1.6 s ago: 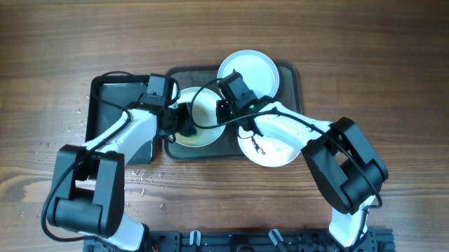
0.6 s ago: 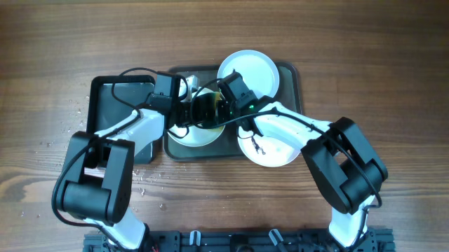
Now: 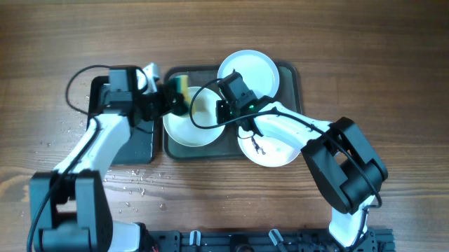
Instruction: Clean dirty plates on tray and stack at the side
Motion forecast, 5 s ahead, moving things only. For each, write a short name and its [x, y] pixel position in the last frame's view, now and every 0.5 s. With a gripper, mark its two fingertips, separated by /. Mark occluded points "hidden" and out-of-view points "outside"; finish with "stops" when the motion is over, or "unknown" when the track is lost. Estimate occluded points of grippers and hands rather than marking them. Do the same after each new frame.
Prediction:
pale green-white plate: [194, 117] [194, 117] [193, 113] [191, 103] [187, 85] [167, 67] [140, 60] [115, 56] [98, 55] [102, 57] [145, 62]
green and yellow sponge: [180, 96] [141, 111] [115, 122] [112, 125] [112, 126] [111, 127] [108, 129] stops
robot's left gripper: [183, 98]/[183, 98] [126, 115]/[126, 115] [108, 123]/[108, 123] [106, 125]/[106, 125] [106, 125]/[106, 125] [108, 129]/[108, 129] [102, 128]/[102, 127] [98, 130]/[98, 130] [98, 130]/[98, 130] [98, 130]/[98, 130] [97, 125]/[97, 125]
robot's right gripper: [223, 111]/[223, 111] [223, 111]/[223, 111] [224, 109]/[224, 109] [225, 97]/[225, 97] [221, 86]/[221, 86] [205, 49]/[205, 49] [168, 54]/[168, 54] [145, 38]/[145, 38] [125, 39]/[125, 39] [132, 36]/[133, 36] [168, 49]/[168, 49]

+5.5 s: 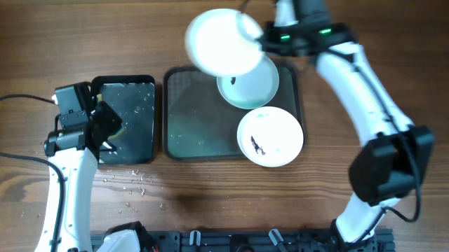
pale green-white plate: [224, 43] [322, 62] [344, 87] [345, 93] stops
pinkish-white plate: [270, 137] [270, 137] [270, 137] [270, 137] [270, 137] [270, 137] [269, 137] [263, 139] stops
green and yellow sponge: [108, 117] [108, 111] [110, 105] [113, 108] stops
robot's left gripper: [103, 118]/[103, 118] [102, 115]/[102, 115] [108, 106]/[108, 106] [111, 108]/[111, 108] stops
robot's right gripper: [267, 40]/[267, 40] [381, 71]/[381, 72] [376, 98]/[378, 100] [332, 83]/[344, 89] [306, 98]/[314, 99] [297, 101]/[303, 101] [298, 104]/[298, 104] [291, 107]/[292, 107] [287, 114]/[293, 115] [288, 93]/[299, 94] [291, 127]/[303, 129]

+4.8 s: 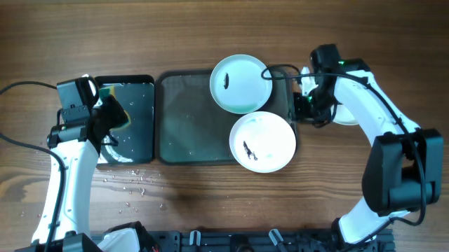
pinkish-white plate: [262, 142] [260, 142] [251, 143] [227, 142] [206, 135] [204, 119] [201, 124] [198, 129] stops
green and yellow sponge: [114, 109] [114, 109] [115, 109] [117, 112] [120, 115] [123, 117] [126, 116] [129, 115] stops
robot's left gripper: [112, 109]/[112, 109] [112, 110]/[112, 110] [112, 110]/[112, 110] [115, 111]/[115, 111] [120, 119]/[120, 119] [120, 117]/[121, 117] [120, 114]/[120, 114] [129, 114]/[129, 114] stops
robot's right gripper: [288, 120]/[300, 122] [288, 138]/[295, 138] [283, 142]/[286, 142] [253, 140]/[253, 140] [232, 120]/[232, 120] [233, 112]/[234, 112] [230, 111]/[230, 111] [223, 122]/[225, 121] [219, 114]/[230, 111] [230, 83]/[242, 79] [214, 116]/[222, 111]

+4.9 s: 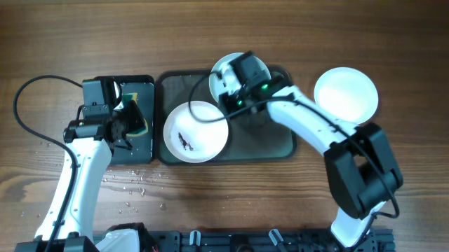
green and yellow sponge: [133, 115] [133, 115] [133, 115] [133, 115] [134, 114] [144, 112] [168, 115] [176, 122] [184, 129] [202, 125] [188, 121]
robot's left gripper: [131, 116]/[131, 116] [131, 116]/[131, 116] [131, 116]/[131, 116] [131, 116]/[131, 116] [131, 115]/[131, 115] [141, 113]/[141, 113] [174, 116]/[174, 116] [181, 127]/[181, 127] [189, 130]/[189, 130] [207, 127]/[207, 127] [188, 122]/[188, 122]
robot's right gripper: [218, 108]/[226, 104] [211, 117]/[219, 112] [213, 117]/[222, 112] [217, 113]/[226, 108] [224, 118]/[227, 116] [224, 123]/[224, 123] [222, 122]/[223, 122] [222, 122]/[223, 122] [224, 121]/[224, 121] stops

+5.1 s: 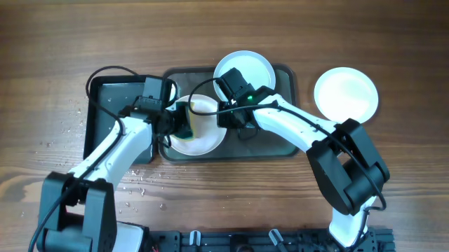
pinkish-white plate: [195, 125] [194, 125] [194, 125] [194, 125] [194, 125] [194, 125] [194, 125] [194, 125] [194, 125] [187, 110] [177, 85]
green and yellow sponge: [184, 120] [180, 127] [180, 124] [180, 120] [188, 118] [197, 116] [160, 117] [107, 120] [106, 124] [102, 125] [97, 123]
robot's left gripper: [184, 122]/[184, 122] [181, 126]/[181, 126] [197, 118]/[197, 118] [181, 122]/[181, 122] [184, 131]/[184, 131] [202, 126]/[202, 126] [160, 109]/[160, 109] [106, 122]/[106, 122] [104, 127]/[104, 127] [100, 130]/[101, 130] [100, 131]/[100, 131]
robot's right gripper: [225, 121]/[225, 121] [223, 122]/[223, 122] [224, 122]/[224, 122] [224, 122]/[224, 122] [224, 122]/[224, 122] [224, 122]/[224, 122] [217, 122]/[227, 122] [223, 124]/[223, 124] [223, 124]/[223, 124] [221, 117]/[222, 117] [225, 110]/[225, 110]

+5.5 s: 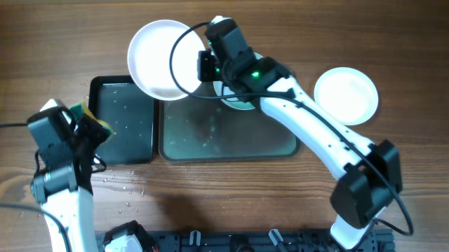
pinkish-white plate: [166, 59] [122, 75] [105, 69] [105, 66] [122, 74] [145, 93] [234, 73] [307, 73] [343, 88] [346, 96] [346, 96]
green and yellow sponge: [91, 122] [89, 124] [93, 128] stops
robot's left gripper: [90, 125]/[90, 125] [88, 130]/[88, 130] [93, 132]/[93, 132] stops
robot's right gripper: [201, 58]/[201, 58] [149, 60]/[149, 60] [124, 46]/[125, 46] [129, 45]/[129, 45] [134, 50]/[134, 50] [170, 71]/[170, 71] [270, 57]/[270, 57] [362, 68]/[362, 68] [380, 99]/[380, 99] [349, 90]/[366, 103] [277, 71]/[295, 74]

